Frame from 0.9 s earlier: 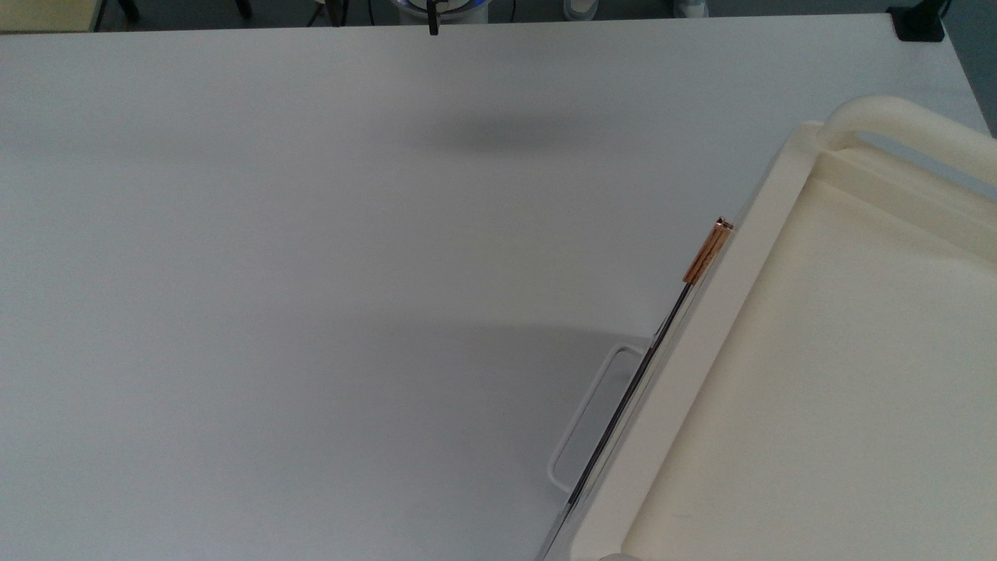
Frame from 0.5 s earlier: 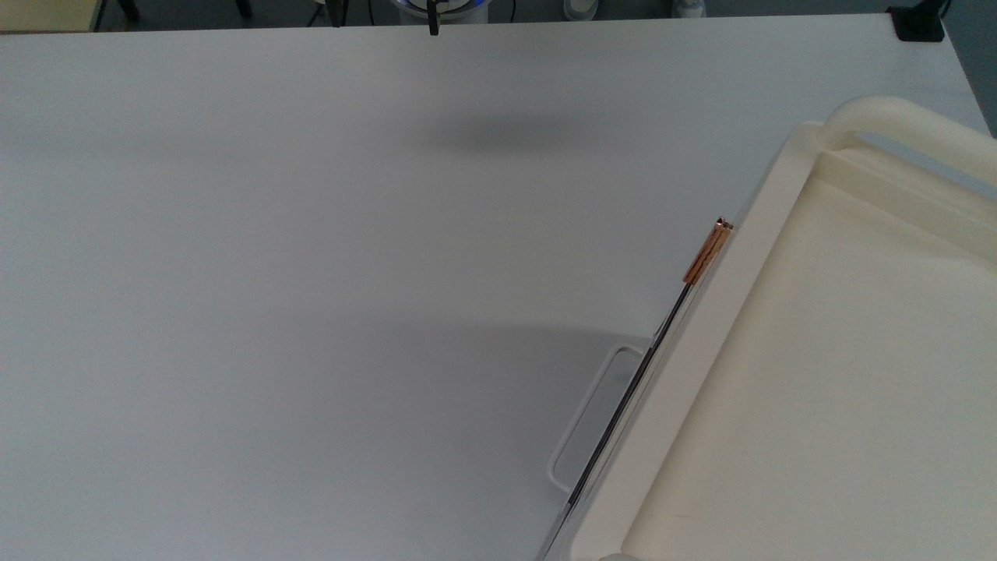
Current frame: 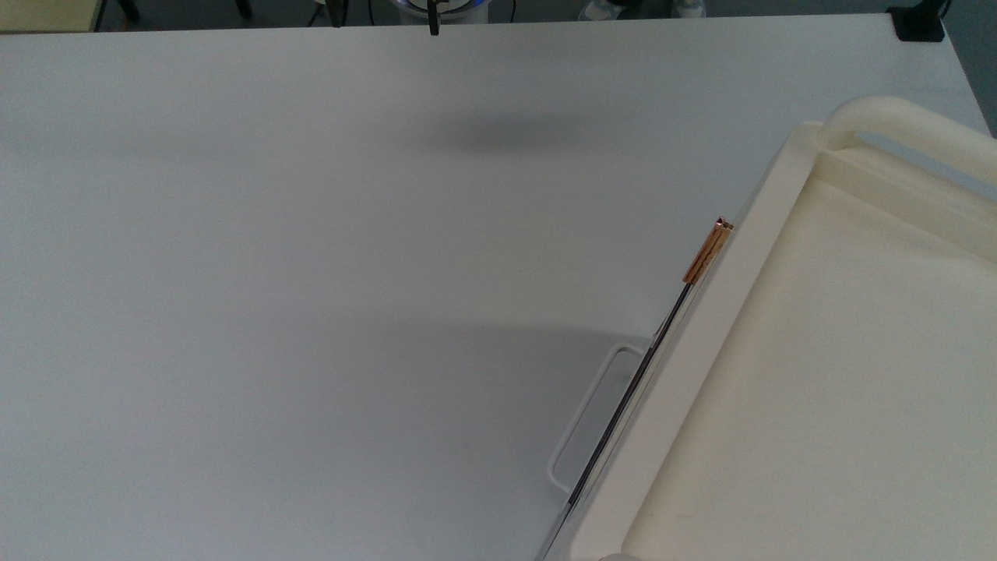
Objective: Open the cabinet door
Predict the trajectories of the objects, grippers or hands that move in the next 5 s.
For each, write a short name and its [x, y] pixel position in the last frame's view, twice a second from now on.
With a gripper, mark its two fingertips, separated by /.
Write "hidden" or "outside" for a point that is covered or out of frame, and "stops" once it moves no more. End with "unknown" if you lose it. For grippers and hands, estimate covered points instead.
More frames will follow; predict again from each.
cream cabinet door with copper handle: [667, 352] [667, 352] [667, 352] [667, 352] [667, 352] [670, 353] [676, 357] [678, 358] [661, 365] [630, 370] [568, 376]
gripper: [347, 24]/[436, 31] [371, 47]/[464, 35] [478, 97]/[568, 85] [618, 210]/[675, 197] [655, 222]/[708, 207] [683, 234]/[735, 217] [708, 253]/[754, 236] [725, 252]/[742, 246] [706, 251]/[723, 245] [647, 248]/[664, 243] [458, 239]/[522, 231]

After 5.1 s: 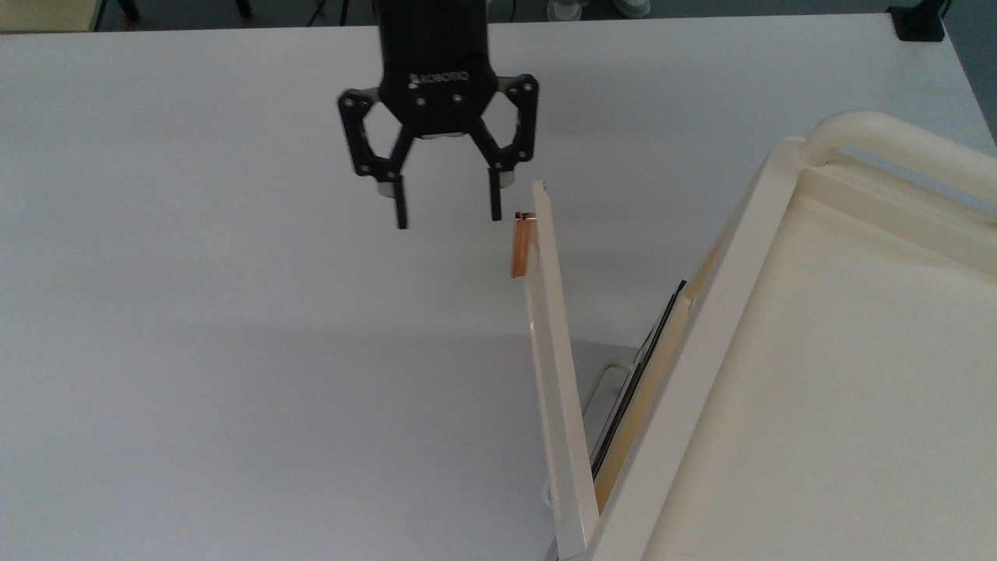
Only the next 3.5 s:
cream cabinet door with copper handle: [556, 377] [532, 383] [523, 385] [518, 387] [494, 397] [439, 430] [413, 451] [411, 452]
gripper: [408, 228]/[491, 221] [256, 164]/[369, 169] [362, 144]/[473, 142] [398, 199]/[507, 202] [328, 226]/[433, 242] [239, 191]/[344, 214] [290, 71]/[386, 97] outside/[428, 2]

